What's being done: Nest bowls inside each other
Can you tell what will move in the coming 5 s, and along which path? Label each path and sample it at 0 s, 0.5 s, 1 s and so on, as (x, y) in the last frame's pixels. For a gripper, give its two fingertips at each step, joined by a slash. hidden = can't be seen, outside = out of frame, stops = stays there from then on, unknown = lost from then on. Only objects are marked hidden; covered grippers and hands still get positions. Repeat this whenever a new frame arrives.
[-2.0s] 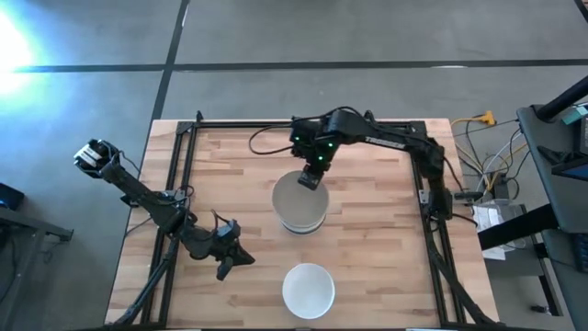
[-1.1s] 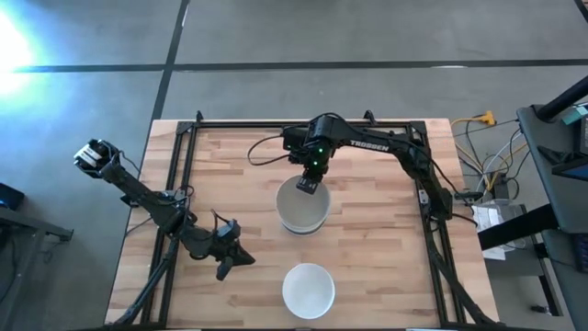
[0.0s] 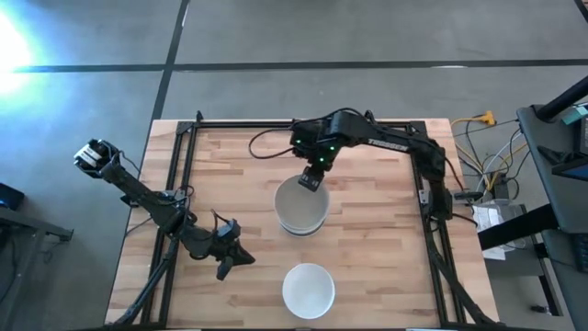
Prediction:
white bowl: (309, 291) (309, 291) (309, 291) (309, 291) (310, 290) (314, 290) (317, 290) (318, 238) (314, 202) (305, 191) (304, 199)
robot's right gripper: (310, 180)/(313, 176) (313, 172)/(316, 167) (345, 216)/(347, 212) (340, 254)/(341, 252) (335, 270)/(338, 268) (323, 275)/(328, 272) (328, 277)/(328, 277) (333, 256)/(333, 256) (330, 165)/(330, 165) (314, 173)/(314, 173) (311, 183)/(311, 183)

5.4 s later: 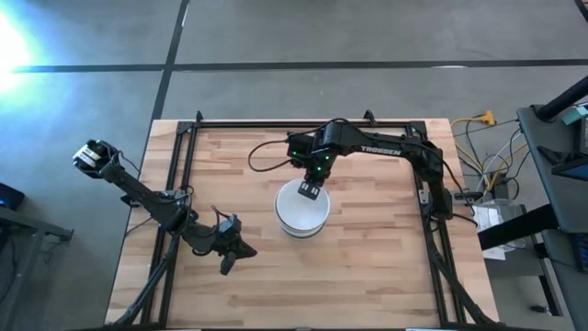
robot's left gripper: (258, 255)/(258, 255) (258, 255)/(258, 255) (258, 255)/(258, 255) (258, 255)/(258, 255) (258, 255)/(258, 255) (245, 215)/(245, 215) (226, 174)/(226, 174) (182, 147)/(182, 147) (166, 124)/(166, 124) (178, 141)/(178, 141) (201, 156)/(201, 156)
robot's right gripper: (312, 184)/(312, 184) (309, 185)/(311, 181) (300, 178)/(301, 174) (305, 181)/(305, 181) (300, 188)/(300, 188) (290, 188)/(290, 188) (328, 156)/(328, 156) (455, 107)/(455, 107) (480, 113)/(480, 113) (480, 118)/(480, 118) (439, 136)/(439, 136)

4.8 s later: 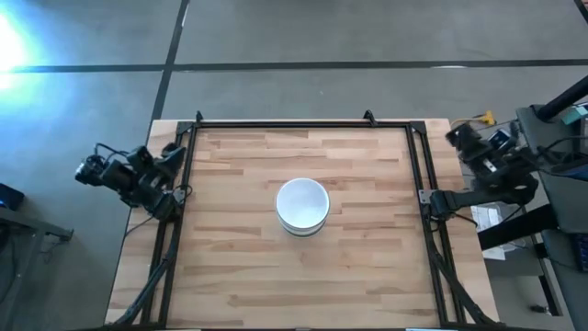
robot's left gripper: (193, 153)/(193, 153) (184, 140)/(184, 140) (178, 135)/(178, 135) (187, 143)/(187, 143) (187, 143)/(187, 143) (186, 142)/(186, 142) (186, 141)/(186, 141) (187, 142)/(187, 142) (203, 152)/(203, 152) (215, 161)/(215, 161) (227, 177)/(227, 177)
robot's right gripper: (461, 127)/(461, 127) (462, 118)/(462, 118) (472, 112)/(472, 112) (440, 137)/(440, 137) (405, 140)/(405, 140) (382, 135)/(382, 135) (438, 129)/(438, 129) (449, 128)/(449, 128) (414, 130)/(414, 130) (394, 145)/(394, 145) (380, 164)/(380, 164)

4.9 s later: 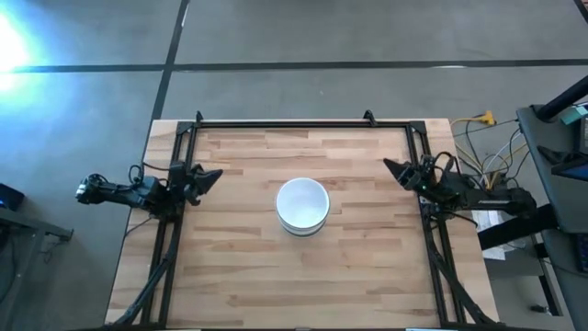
robot's left gripper: (225, 173)/(225, 173) (233, 192)/(233, 192) (237, 197)/(237, 197) (240, 200)/(240, 200) stops
robot's right gripper: (383, 159)/(383, 159) (372, 182)/(372, 182) stops

